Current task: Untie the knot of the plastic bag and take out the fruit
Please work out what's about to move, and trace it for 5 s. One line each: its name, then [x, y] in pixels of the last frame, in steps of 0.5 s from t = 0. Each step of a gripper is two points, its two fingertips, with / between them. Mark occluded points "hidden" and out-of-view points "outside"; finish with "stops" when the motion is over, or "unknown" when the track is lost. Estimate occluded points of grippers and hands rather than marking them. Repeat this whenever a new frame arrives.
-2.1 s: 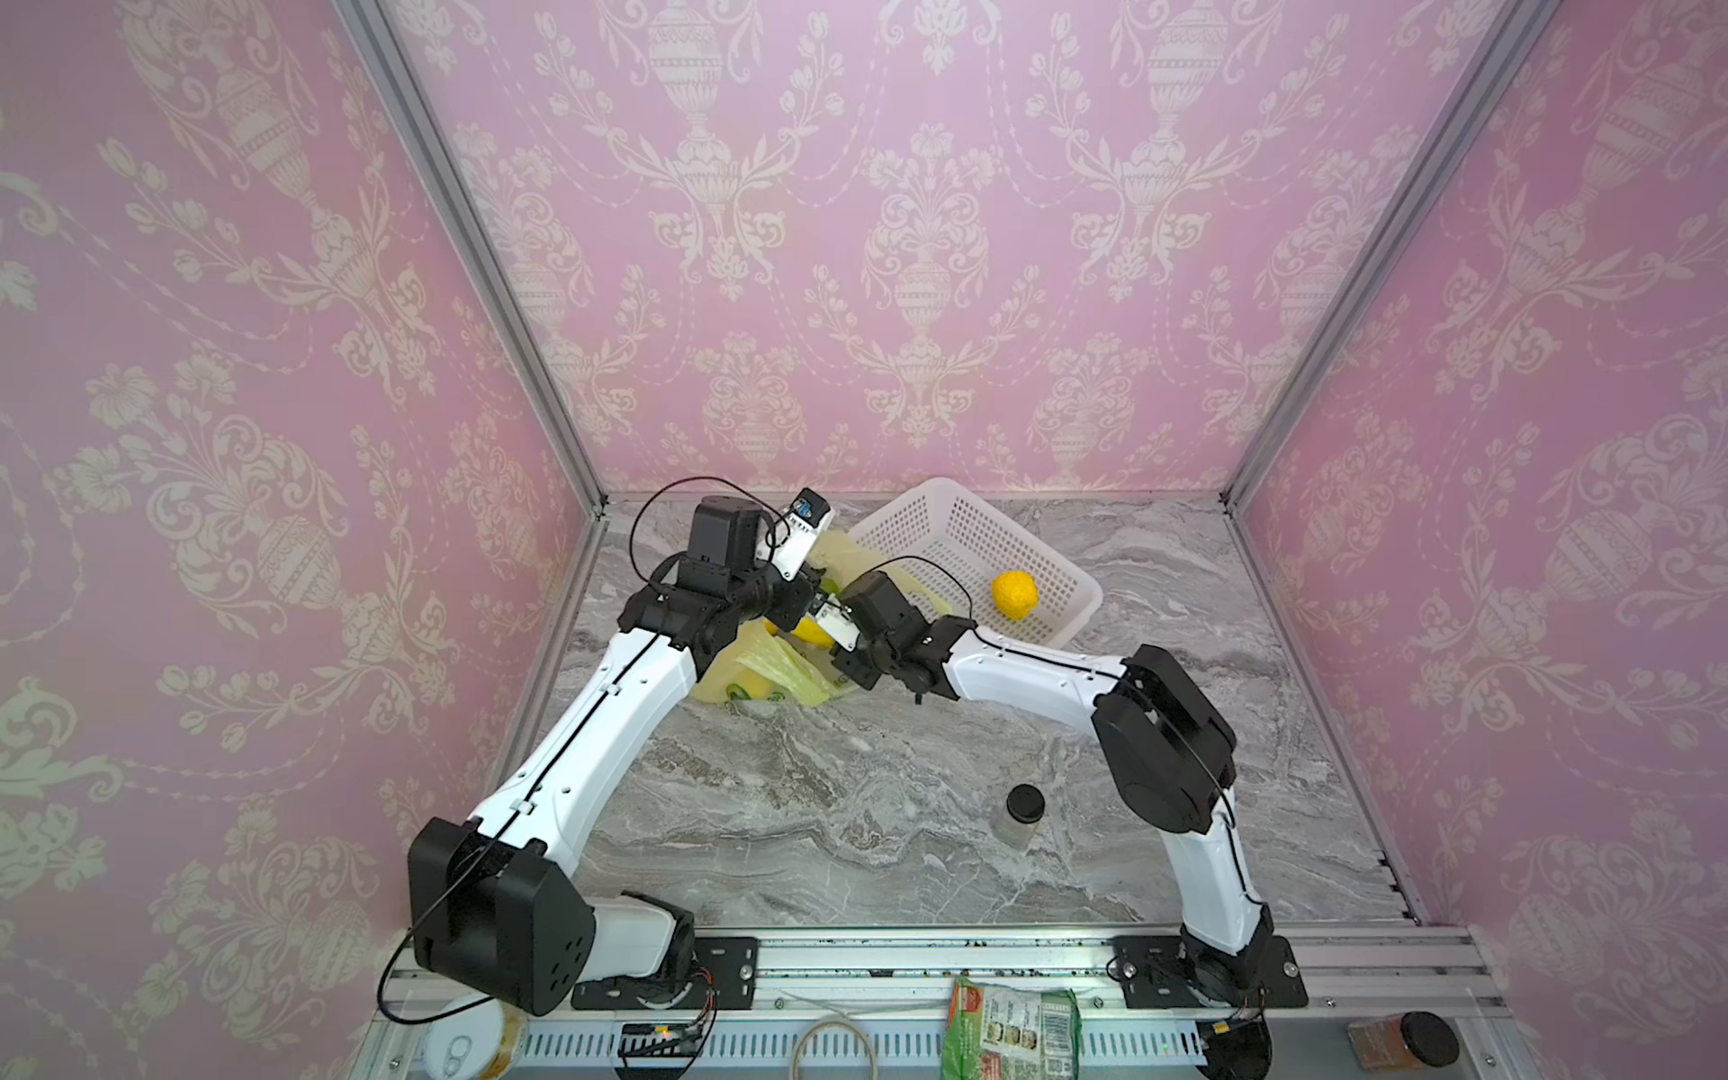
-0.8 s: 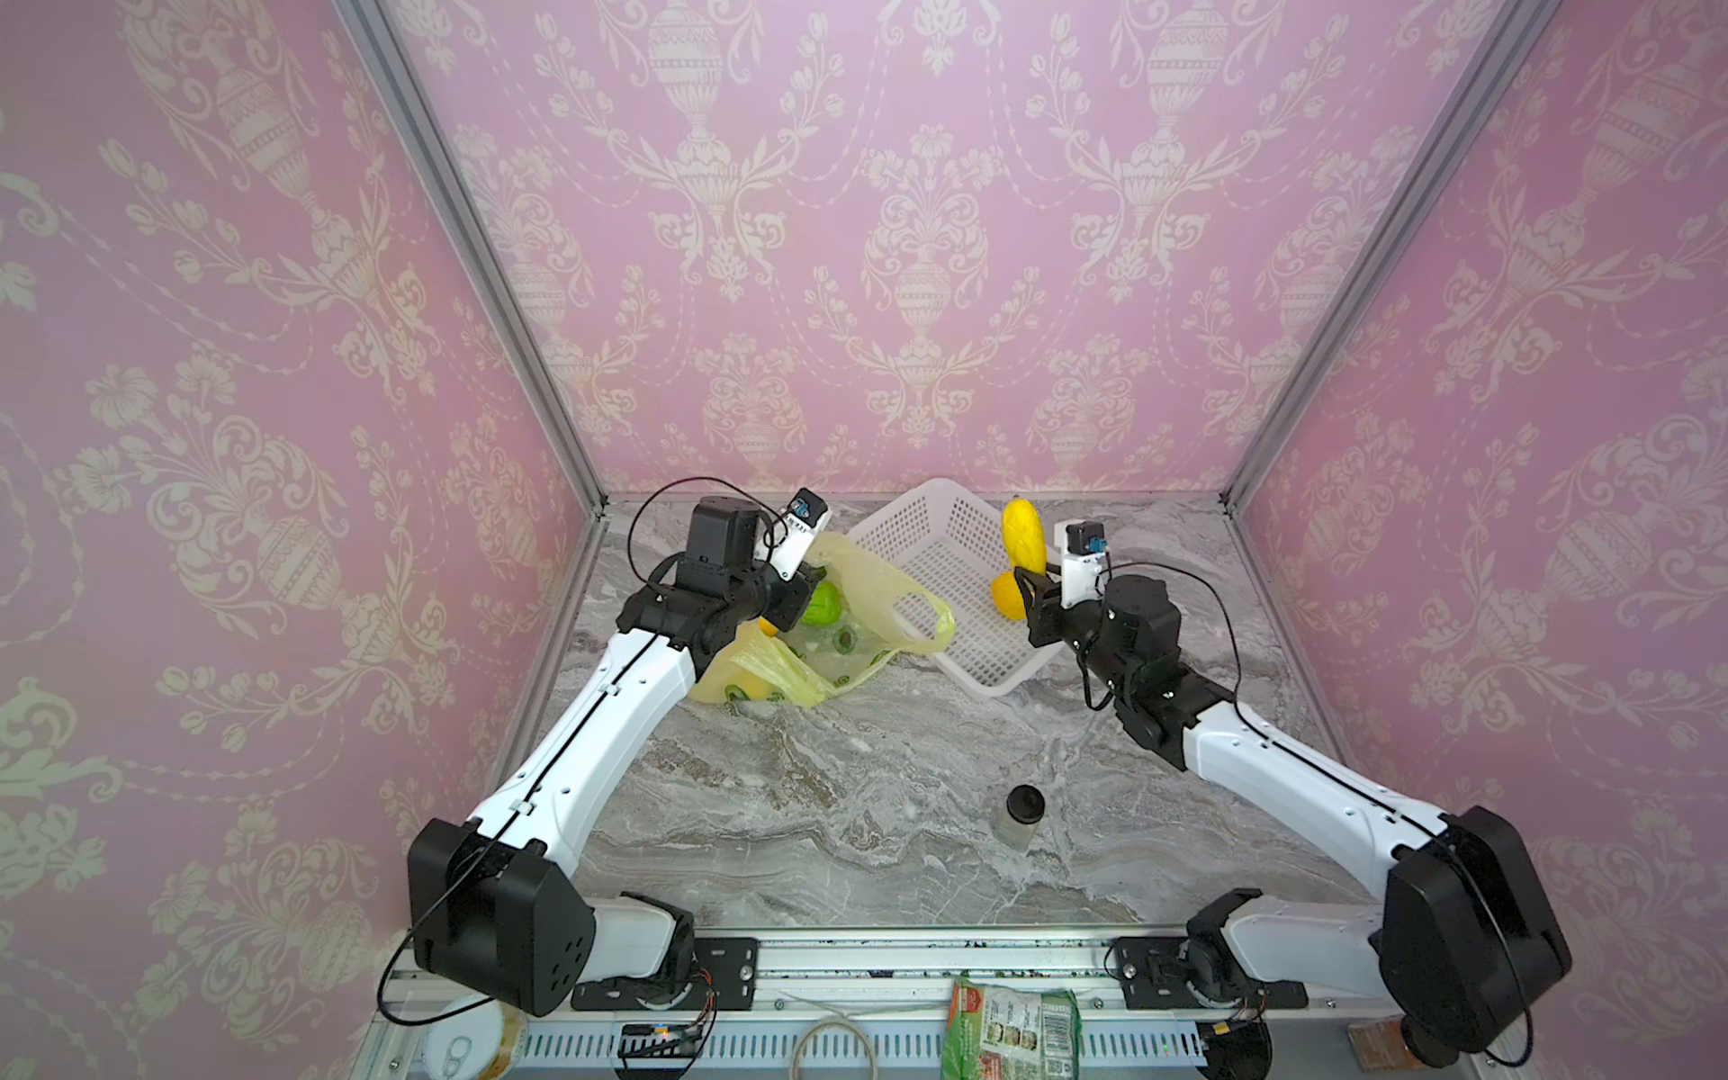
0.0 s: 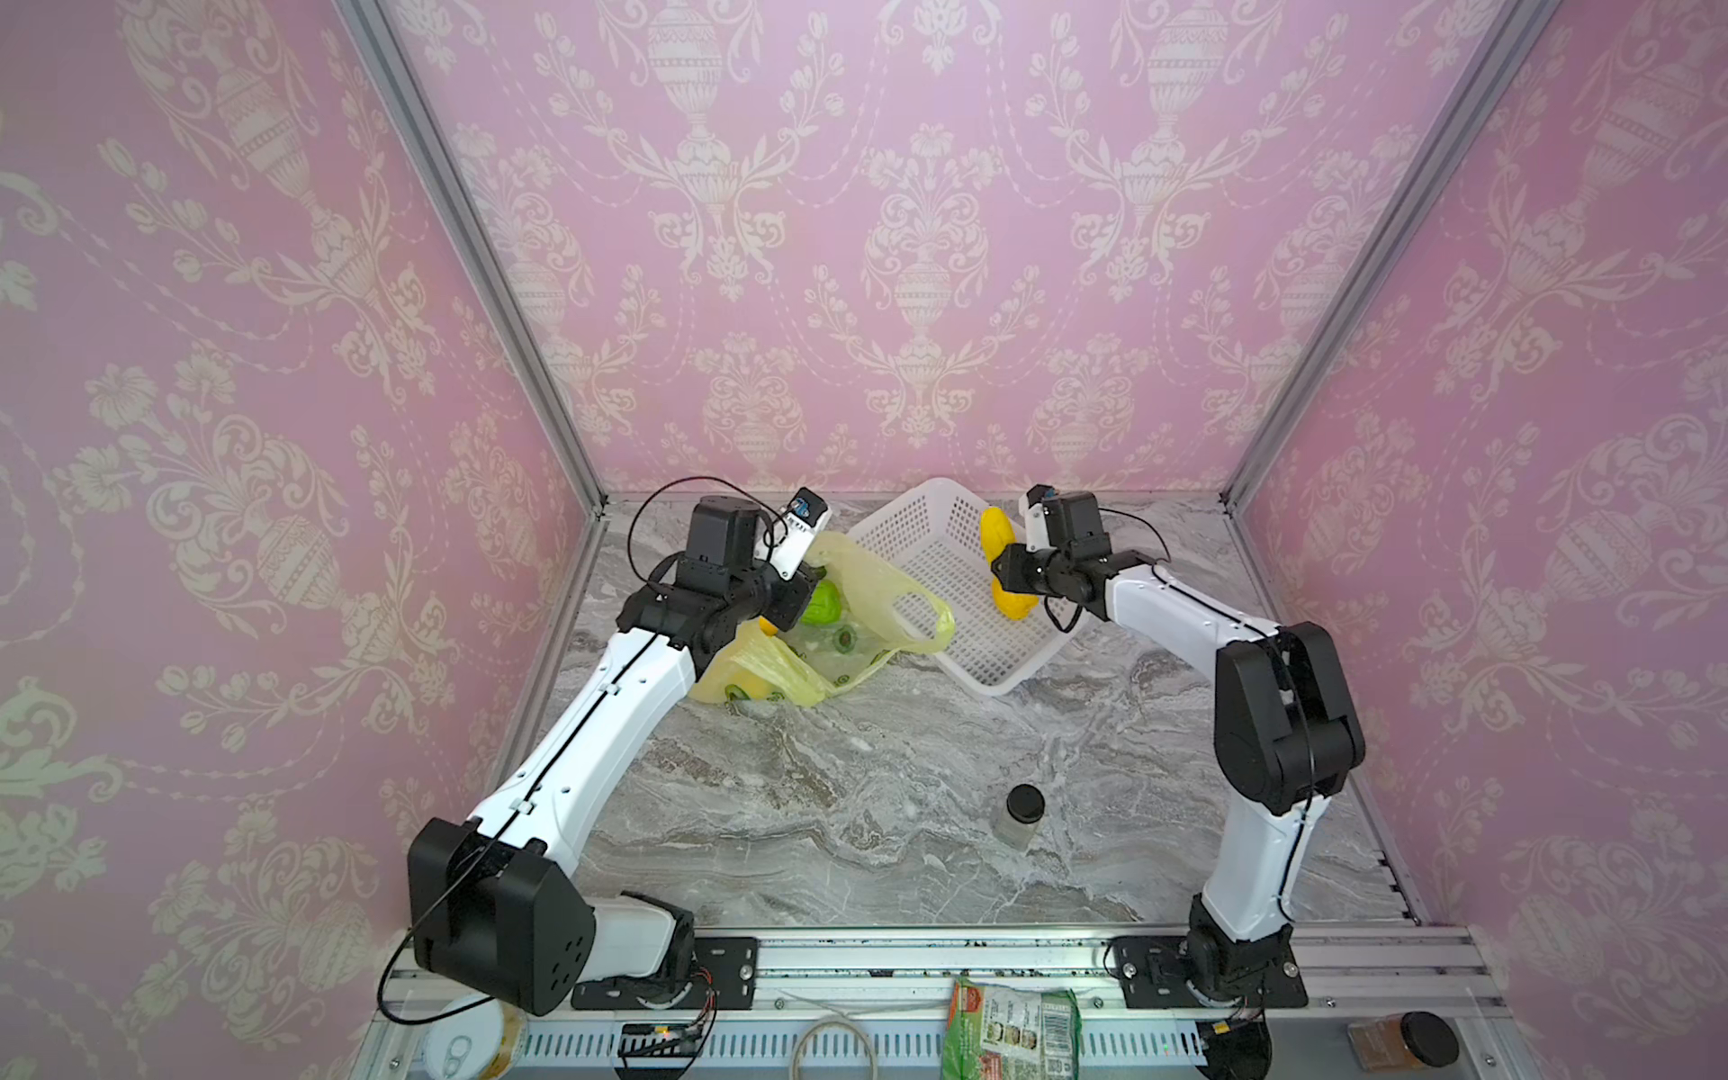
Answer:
long yellow fruit: [996, 537] [967, 565] [945, 585] [930, 591] stops
robot's right gripper: [994, 566]/[1008, 568] [962, 579]/[983, 579] [959, 585]/[985, 585] [967, 582]/[992, 576] [920, 665]/[936, 639] [836, 635]/[848, 620] [811, 645]/[824, 629] [770, 666]/[787, 645] [744, 697]/[769, 662] [732, 690]/[757, 658] [730, 711]/[751, 680]

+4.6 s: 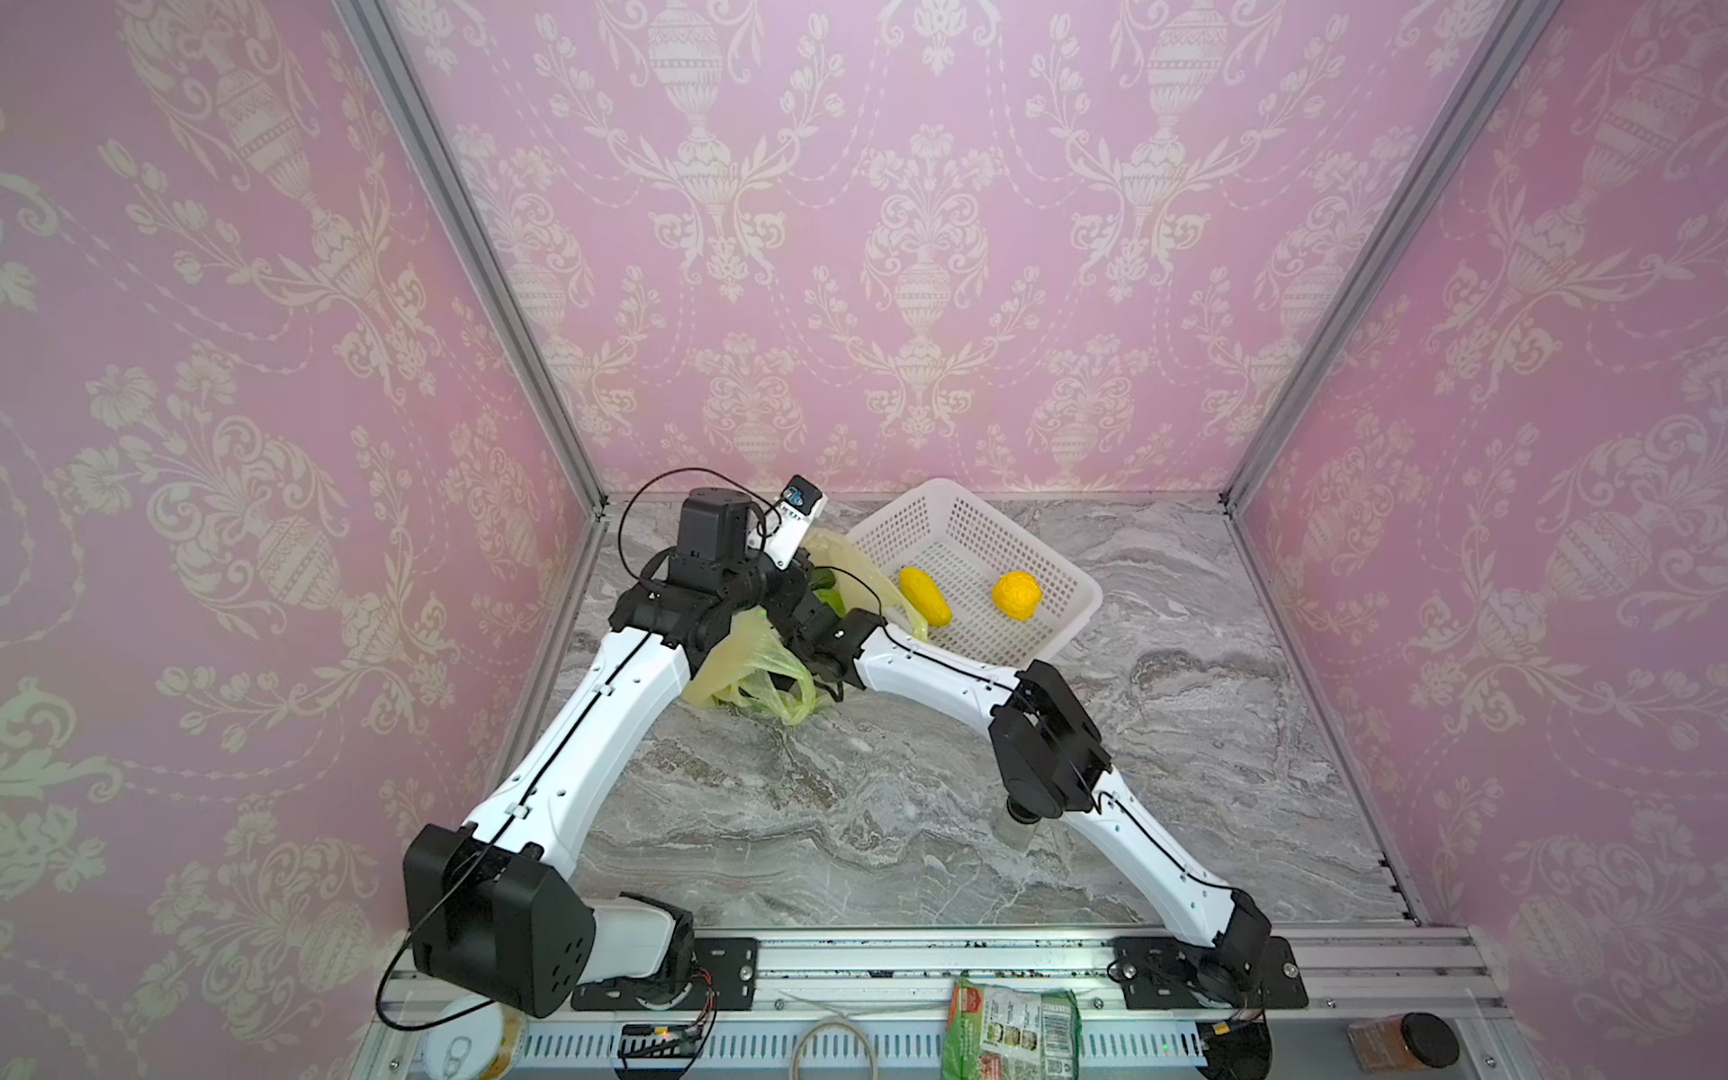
long yellow fruit: [743, 667] [740, 673] [753, 659] [809, 643] [895, 605] [981, 544] [992, 533] [962, 565] [954, 581] stops
round green fruit: [826, 602] [824, 608] [826, 610] [832, 612] [846, 627] stops
ridged orange-yellow fruit: hidden hidden [769, 626] [775, 630] [794, 640] stops
robot's right gripper: [729, 691]/[755, 658] [733, 711]/[750, 685] [774, 707]/[786, 689] [829, 683]/[839, 665] [894, 660]/[906, 643] [989, 587]/[1004, 579] [988, 553]/[1002, 554] [964, 574]/[988, 575] [968, 580]/[1004, 581] [968, 604]/[1002, 586] [881, 701]/[903, 653]

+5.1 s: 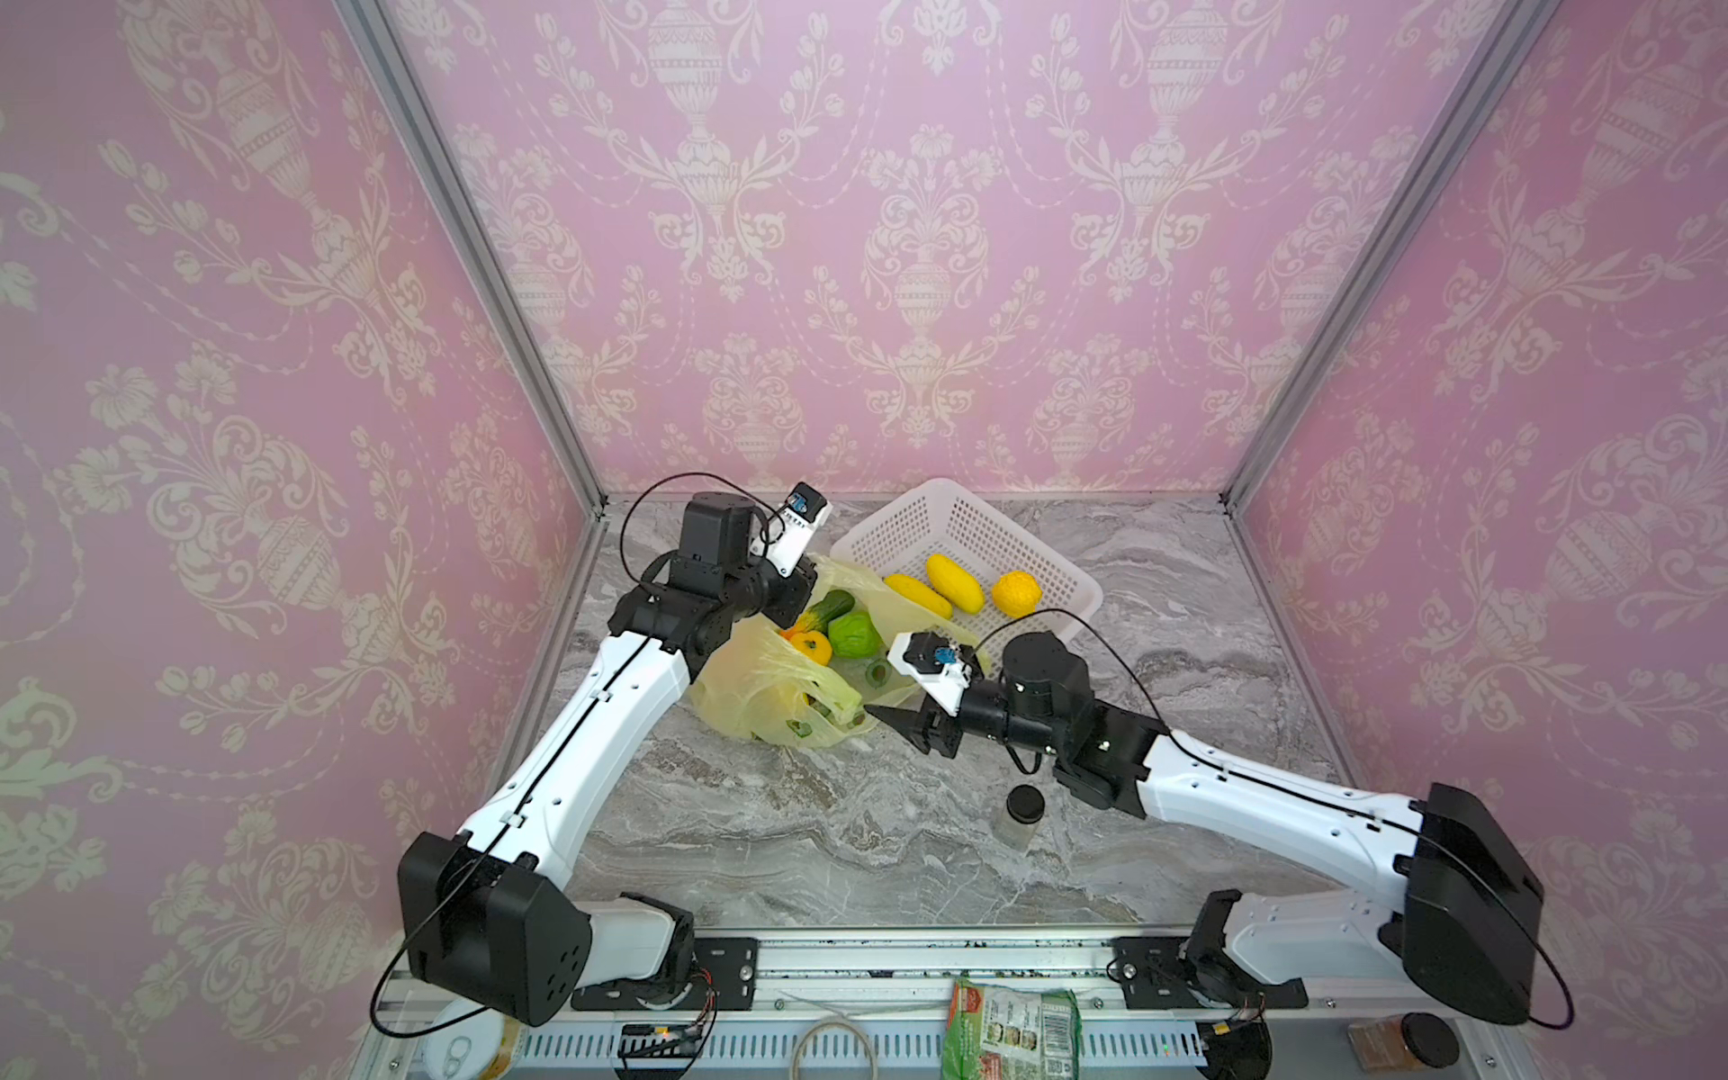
robot's right gripper: [866, 706]/[886, 658] [832, 693]/[851, 655] [826, 672]/[851, 629] [883, 652]/[902, 627] [836, 649]/[859, 615] [818, 643]/[856, 596] [831, 645]/[863, 605] [831, 649]/[856, 616] [854, 652]/[866, 636] [854, 636]/[872, 615] [822, 645]/[858, 609]

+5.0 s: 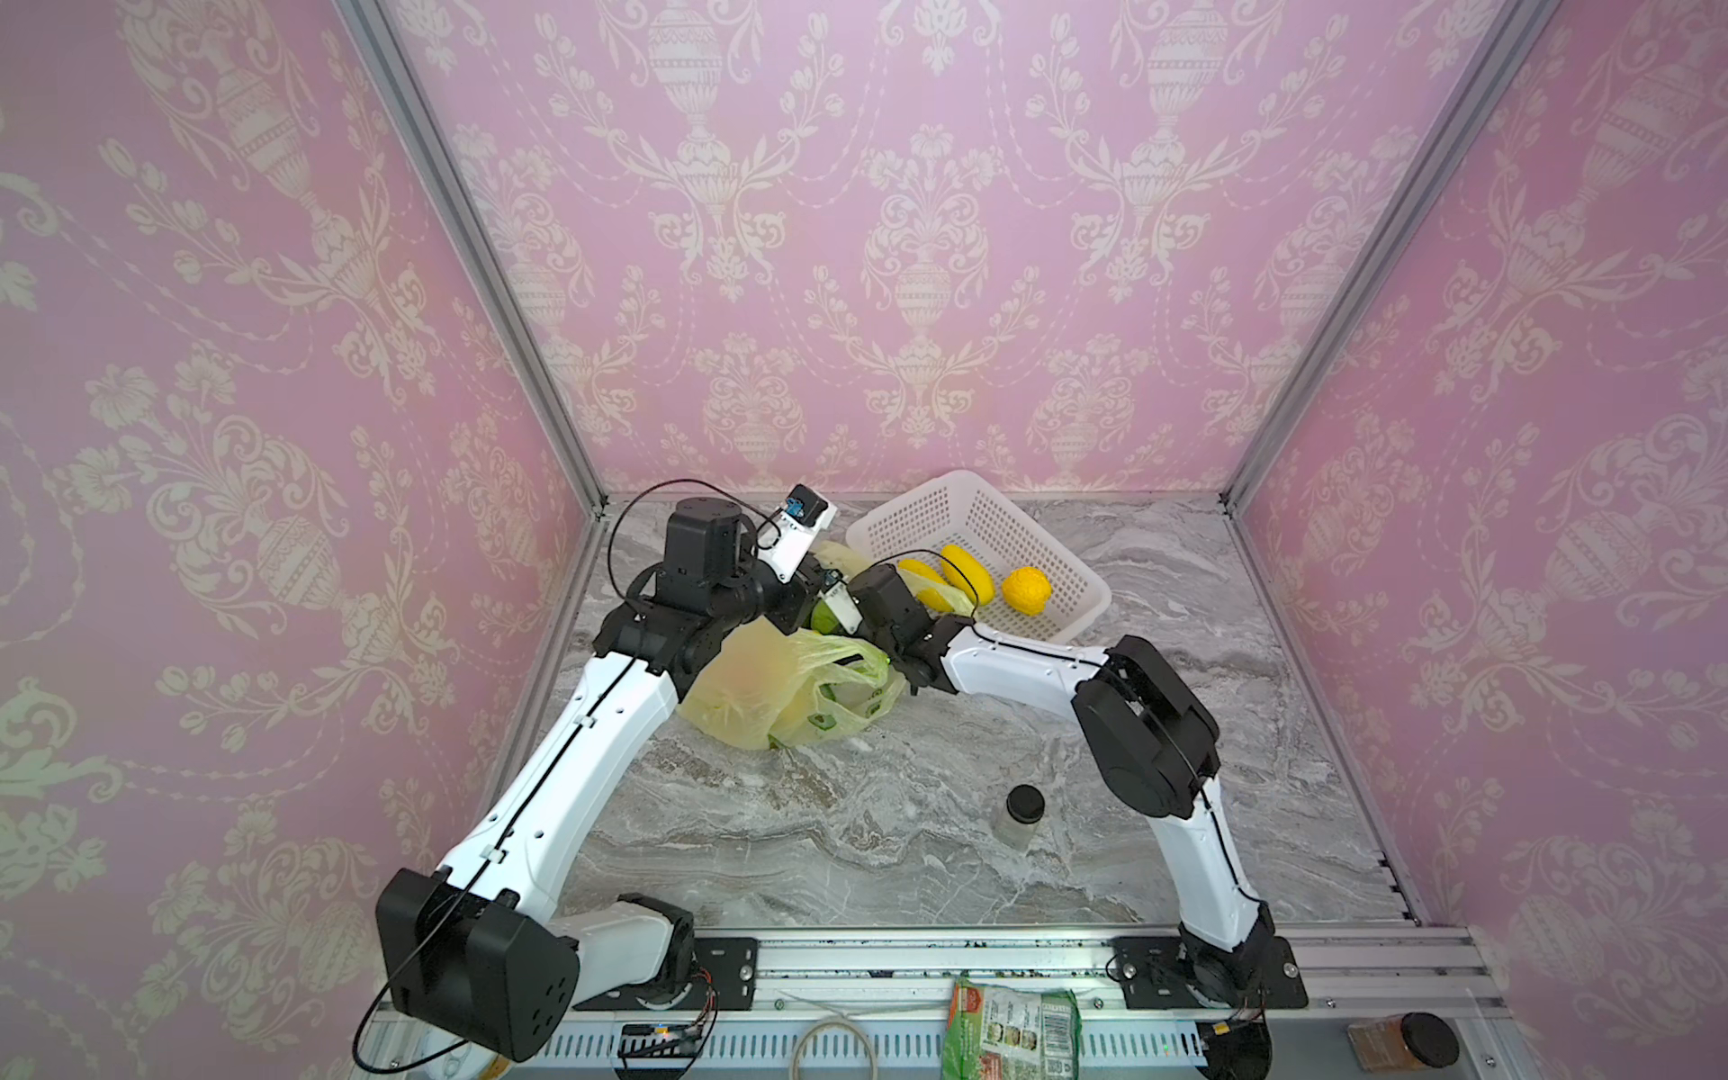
round green fruit: [829, 616] hidden hidden [832, 610] [857, 612] [922, 619] [1000, 565] [978, 557] [976, 582] [984, 604] [991, 613]
robot's right gripper: [820, 642]/[857, 606] [815, 621]/[853, 591] [824, 641]/[852, 615] [841, 651]/[865, 628] [853, 631]/[879, 607] [903, 643]/[930, 615] [1001, 574]/[1037, 566] [964, 567]/[996, 562] [960, 591]/[990, 583] [957, 587]/[1002, 575] [972, 602]/[1004, 587]

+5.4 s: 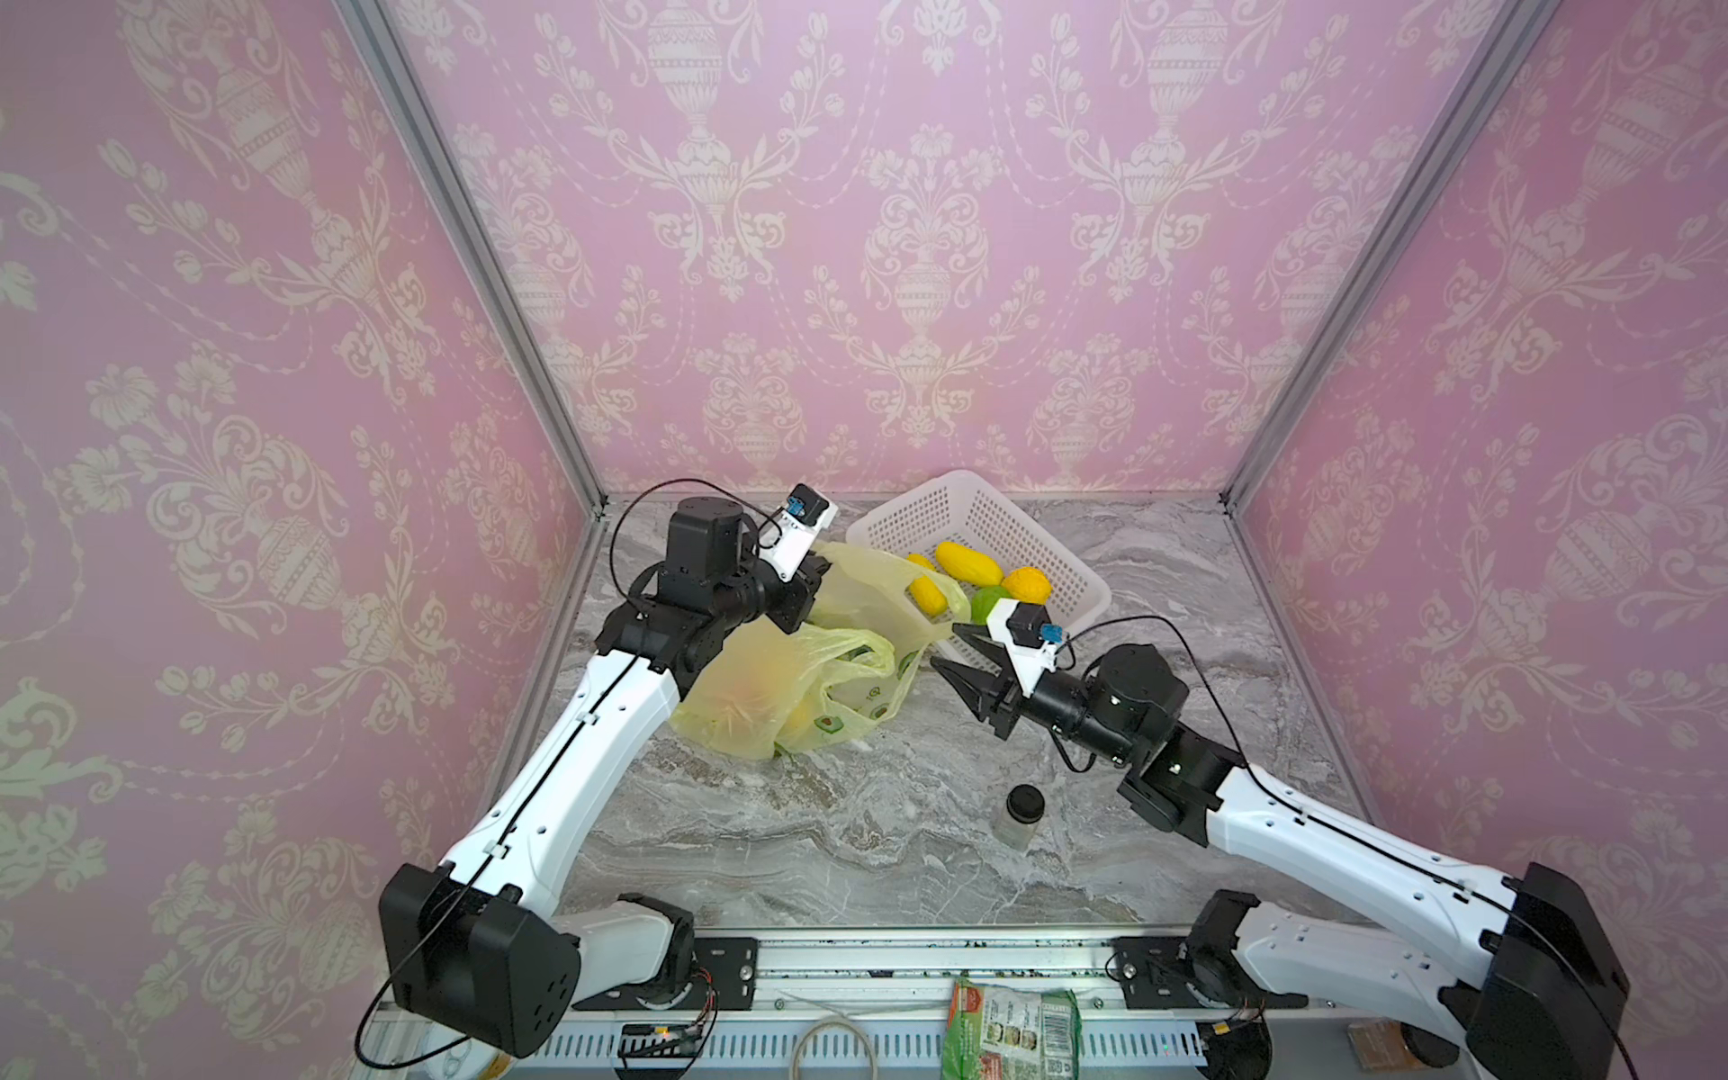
ridged orange-yellow fruit: [796, 688] [796, 688] [796, 688] [795, 687] [793, 683] [795, 674] [803, 656] [815, 642] [857, 631] [951, 581] [1021, 542]
robot's right gripper: [931, 657]/[951, 628] [856, 624]/[869, 611] [797, 706]/[816, 659] [791, 712]/[817, 657] [775, 725]/[799, 668] [770, 719]/[795, 663] [787, 709]/[801, 678] [812, 691]/[823, 668] [869, 662]/[883, 642] [958, 618]/[978, 603] [1018, 562]/[1036, 566]

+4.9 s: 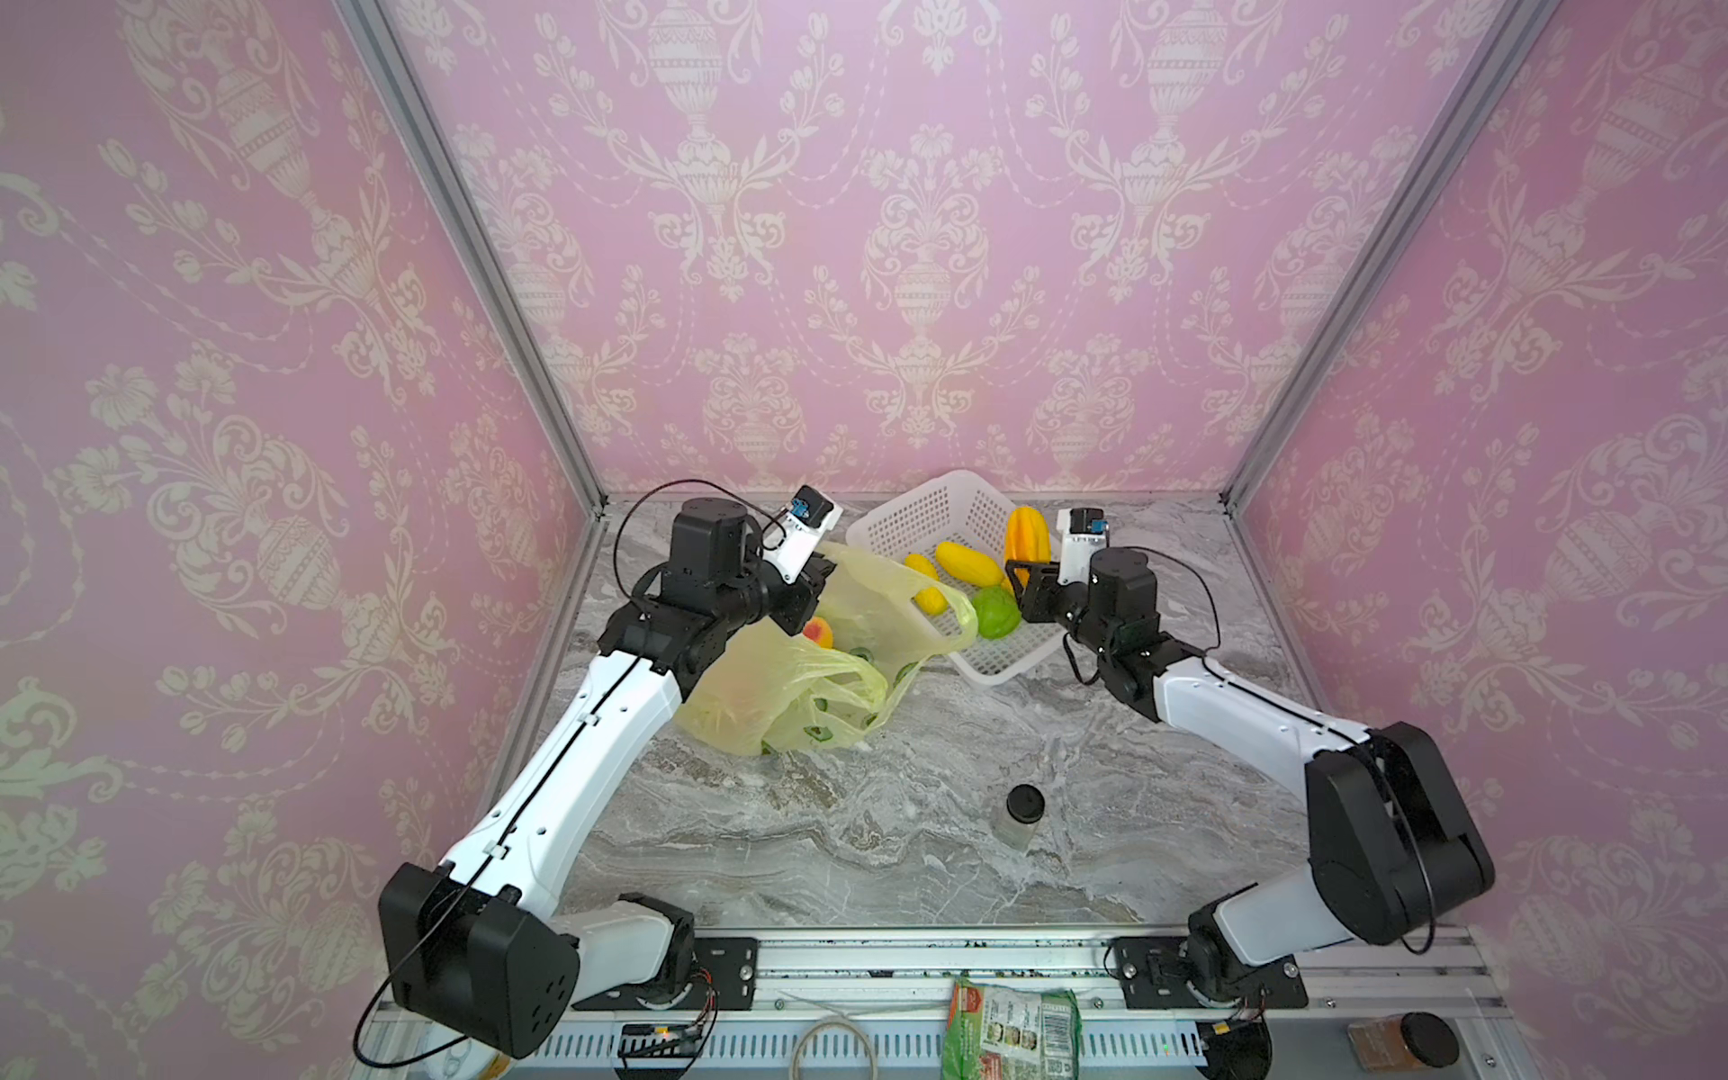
ridged orange-yellow fruit: [1026, 540] [1001, 548] [976, 555] [955, 566] [950, 587] stops
robot's right gripper: [1010, 563]/[1030, 564] [1013, 551]/[1025, 559] [977, 560]/[995, 563] [953, 587]/[973, 585] [951, 599]/[994, 592] [1005, 589]/[1039, 582] [911, 665]/[929, 640] [855, 654]/[866, 638] [825, 658]/[850, 624] [827, 642]/[863, 607] [801, 646]/[845, 608]

